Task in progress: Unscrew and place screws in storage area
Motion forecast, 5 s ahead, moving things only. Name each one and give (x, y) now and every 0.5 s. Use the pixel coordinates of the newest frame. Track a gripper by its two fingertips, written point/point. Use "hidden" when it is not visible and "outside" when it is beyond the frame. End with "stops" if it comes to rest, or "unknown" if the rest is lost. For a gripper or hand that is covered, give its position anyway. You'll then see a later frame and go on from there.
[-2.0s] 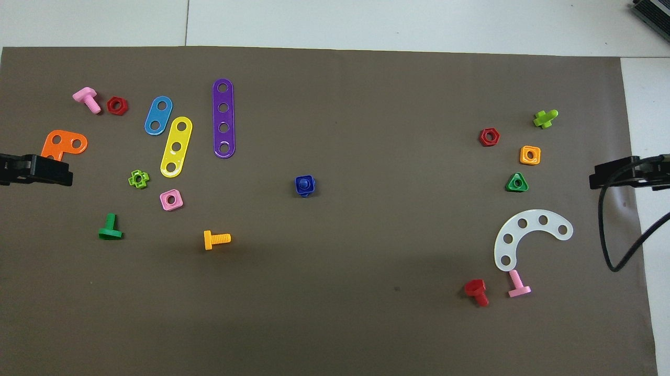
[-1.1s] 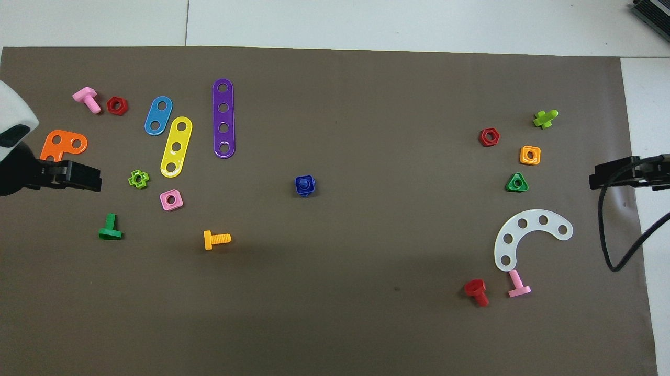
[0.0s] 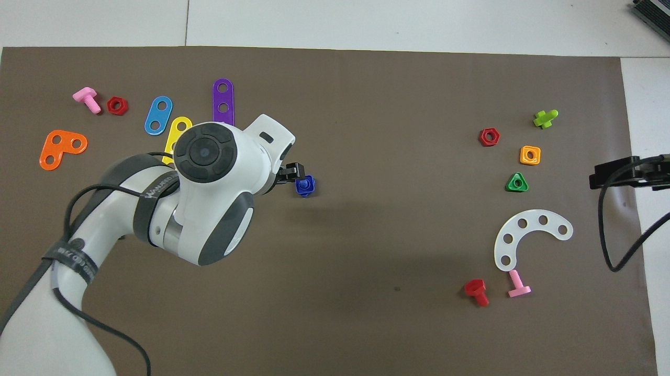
blue square nut: (305, 185) (305, 185) (305, 185) hidden hidden hidden (300, 181) (270, 162) (219, 173) (211, 183) (216, 189)
robot's left gripper: (288, 175)/(248, 181) (316, 173)/(283, 177) (317, 175)/(286, 178) (315, 179)/(289, 181) (315, 181)/(293, 182) (313, 181)/(295, 182) (312, 172)/(293, 173) (281, 156)/(261, 158) (227, 172)/(208, 169) (221, 184)/(198, 180) (174, 165)/(132, 163)
robot's right gripper: (654, 182)/(595, 182) (654, 182)/(595, 182) (654, 182)/(595, 182) (654, 182)/(595, 182) (654, 182)/(595, 182) (654, 182)/(595, 182) (654, 182)/(595, 182) (654, 182)/(595, 182) (654, 182)/(595, 182) (651, 185)/(592, 184) (622, 171)/(565, 172)

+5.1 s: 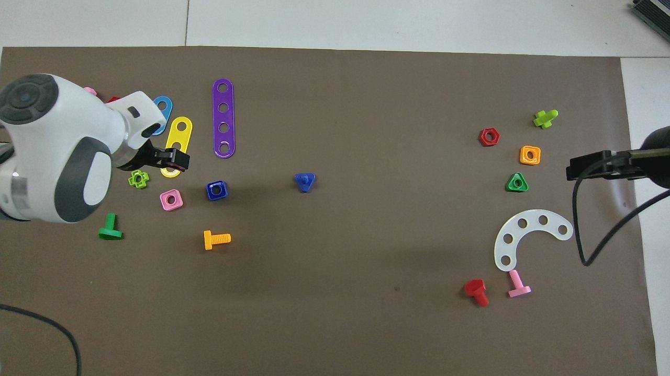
blue screw with triangular head: (305, 182) (305, 182) hidden hidden hidden hidden hidden hidden hidden (477, 153) (490, 167)
robot's left gripper: (159, 167)/(114, 165) (83, 185)/(29, 187) (69, 189)/(8, 191) (87, 191)/(30, 192) (80, 186)/(22, 188) (65, 166)/(5, 169) (72, 168)/(13, 170) (77, 175)/(20, 177) (41, 175)/outside (65, 176)/(7, 179) (79, 177)/(21, 177)
robot's right gripper: (593, 166)/(538, 167) (410, 164)/(365, 162) (328, 187)/(290, 186) (328, 173)/(293, 175) (320, 176)/(295, 178) (317, 178)/(300, 179) (316, 178)/(301, 179) (312, 175)/(305, 176) (382, 135)/(374, 134) (484, 146)/(476, 145) (502, 172)/(495, 171)

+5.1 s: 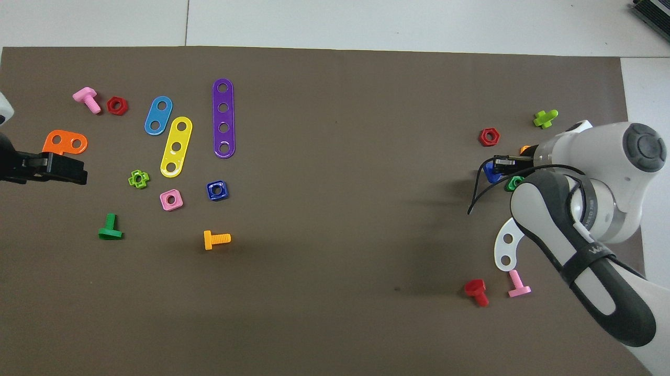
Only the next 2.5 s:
blue screw with triangular head: (493, 171) (486, 183) stops
robot's right gripper: (500, 175)/(493, 174) (502, 176)/(485, 172) (566, 159)/(523, 153) (648, 179)/(592, 172) (654, 187)/(597, 179) (642, 179)/(584, 174)

